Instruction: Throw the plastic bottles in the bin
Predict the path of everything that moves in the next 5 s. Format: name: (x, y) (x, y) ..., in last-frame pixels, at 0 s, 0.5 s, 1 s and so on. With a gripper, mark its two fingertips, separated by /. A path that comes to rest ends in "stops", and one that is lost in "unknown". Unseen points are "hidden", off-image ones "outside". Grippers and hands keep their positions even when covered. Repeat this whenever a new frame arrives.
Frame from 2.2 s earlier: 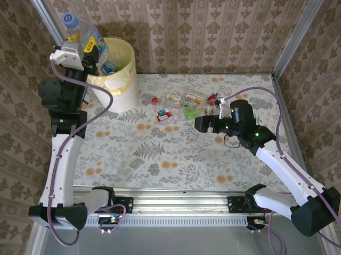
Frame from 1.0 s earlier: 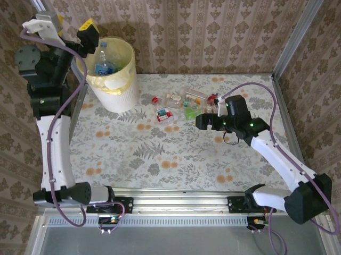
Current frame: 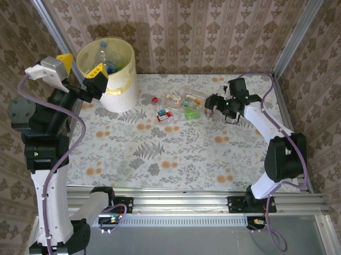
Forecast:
red-label cola bottle: (211, 104) (211, 104) (211, 104) (211, 104) (211, 104) (214, 101) (217, 97) (205, 95) (196, 96) (191, 98) (188, 100)
robot's left gripper: (73, 55)/(101, 64) (72, 67)/(100, 77) (73, 70)/(101, 80) (75, 72)/(103, 81) (77, 71)/(104, 80) (89, 70)/(112, 78) (134, 74)/(152, 82) (156, 76)/(171, 83) (167, 80)/(181, 86) (178, 82)/(189, 89) (182, 85)/(191, 90)
robot's right gripper: (208, 105)/(223, 112) (206, 106)/(221, 112) (206, 106)/(219, 113) (205, 106)/(216, 112) (206, 106)/(215, 111) (209, 111)/(218, 116) (213, 104)/(222, 108) (200, 103)/(209, 103) (193, 106)/(202, 103) (188, 110)/(197, 106) (185, 113)/(193, 108)

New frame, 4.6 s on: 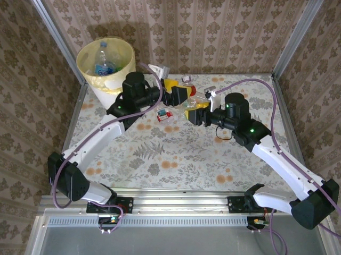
red-label cola bottle: (190, 99) (188, 100) (187, 100) (187, 100) (187, 100) (186, 100) (179, 97) (157, 86) (114, 69) (87, 56) (87, 48)
robot's left gripper: (179, 83)/(190, 89) (183, 85)/(191, 89) (186, 86)/(192, 89) (186, 86)/(192, 89) (186, 87)/(193, 91) (187, 88)/(192, 91) (184, 87)/(190, 90) (153, 72)/(160, 74) (96, 49)/(107, 50) (71, 44)/(86, 46) (72, 39)/(87, 41)
robot's right gripper: (187, 111)/(196, 107) (184, 113)/(193, 108) (184, 113)/(193, 108) (185, 113)/(193, 108) (184, 114)/(193, 108) (184, 113)/(193, 108) (182, 114)/(196, 106) (184, 116)/(199, 106) (186, 118)/(202, 109) stops

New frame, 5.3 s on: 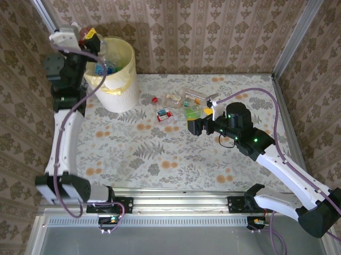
red-label cola bottle: (92, 40) (110, 61) stops
robot's left gripper: (78, 29)/(92, 30) (84, 32)/(106, 32) (66, 18)/(95, 22) (81, 28)/(108, 34) (92, 40)/(117, 49) (95, 56)/(120, 69) (93, 68)/(118, 79) (92, 72)/(117, 82) (92, 74)/(117, 83) (93, 73)/(118, 82) (95, 73)/(119, 82)
robot's right gripper: (188, 120)/(204, 110) (189, 124)/(204, 116) (189, 123)/(206, 118) (193, 121)/(210, 118) (200, 109)/(217, 110) (198, 101)/(214, 101) (197, 103)/(212, 100) (196, 103)/(210, 99) (195, 102)/(209, 97) (195, 104)/(207, 99) (194, 107)/(204, 102)

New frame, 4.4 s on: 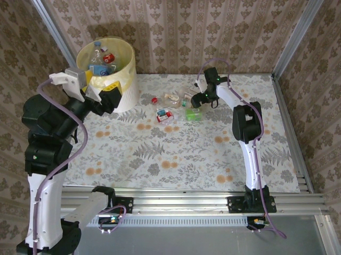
clear orange-label bottle: (194, 97) (194, 98) (194, 100) (193, 101) (194, 103) (193, 99) (189, 99) (182, 102) (166, 95) (144, 81) (114, 65)
green-label bottle: (191, 115) (191, 116) (191, 117) (191, 119) (190, 121) stops
robot's left gripper: (93, 73)/(118, 82) (94, 73)/(119, 82) (97, 74)/(121, 82) (110, 73)/(131, 83) (129, 77)/(148, 87) (149, 87)/(165, 92) (162, 90)/(176, 90) (171, 92)/(181, 89) (175, 90)/(181, 88) (159, 85)/(167, 84) (79, 41)/(97, 43)
robot's right gripper: (195, 104)/(207, 99) (194, 106)/(205, 102) (194, 107)/(202, 103) (196, 110)/(203, 105) (199, 114)/(206, 109) (199, 111)/(207, 106) (191, 104)/(200, 99) (184, 110)/(193, 105) (180, 113)/(188, 108) (178, 115)/(192, 105) (182, 114)/(198, 104)

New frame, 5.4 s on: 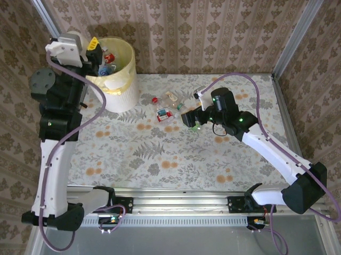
red-label cola bottle: (110, 61) (110, 62) (109, 64) (106, 67) stops
clear orange-label bottle: (85, 52) (106, 61) (119, 65) (122, 64) stops
green-label bottle: (190, 122) (190, 122) (190, 122) (190, 122) (190, 122) (190, 122) (190, 122) (189, 120) (190, 120) (189, 116) (187, 111)
robot's left gripper: (73, 36)/(93, 39) (73, 28)/(96, 27) (51, 14)/(80, 15) (62, 42)/(91, 45) (64, 54)/(92, 59) (70, 65)/(95, 69) (72, 69)/(97, 72) (72, 69)/(97, 72) (77, 72)/(100, 74) (89, 76)/(108, 76) (125, 83)/(142, 85)
robot's right gripper: (183, 114)/(200, 104) (185, 117)/(202, 107) (187, 118)/(204, 110) (186, 119)/(202, 113) (189, 122)/(204, 115) (190, 126)/(204, 118) (190, 126)/(203, 119) (191, 127)/(201, 121) (193, 127)/(200, 124) (192, 127)/(199, 124) (190, 121)/(197, 117)

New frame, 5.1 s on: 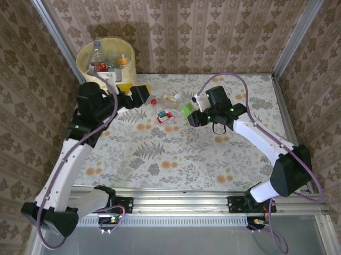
green-label bottle: (186, 109) (185, 99) (183, 100) (183, 100) (182, 100) (174, 100) (123, 78) (81, 59) (83, 61) (97, 86) (97, 118)
robot's left gripper: (133, 85)/(148, 86) (159, 91)/(173, 91) (172, 96)/(184, 95) (177, 95)/(185, 94) (179, 95)/(185, 94) (169, 94)/(175, 93) (101, 62)/(111, 60) (70, 56)/(85, 57) (71, 50)/(86, 50) (77, 34)/(97, 32) (64, 46)/(89, 43)
robot's right gripper: (189, 119)/(197, 115) (188, 110)/(195, 106) (185, 110)/(192, 106) (185, 110)/(192, 105) (183, 111)/(193, 105) (181, 114)/(196, 104) (182, 115)/(197, 105) (183, 115)/(198, 105) (183, 115)/(199, 105) (182, 117)/(197, 107) (180, 120)/(195, 112)

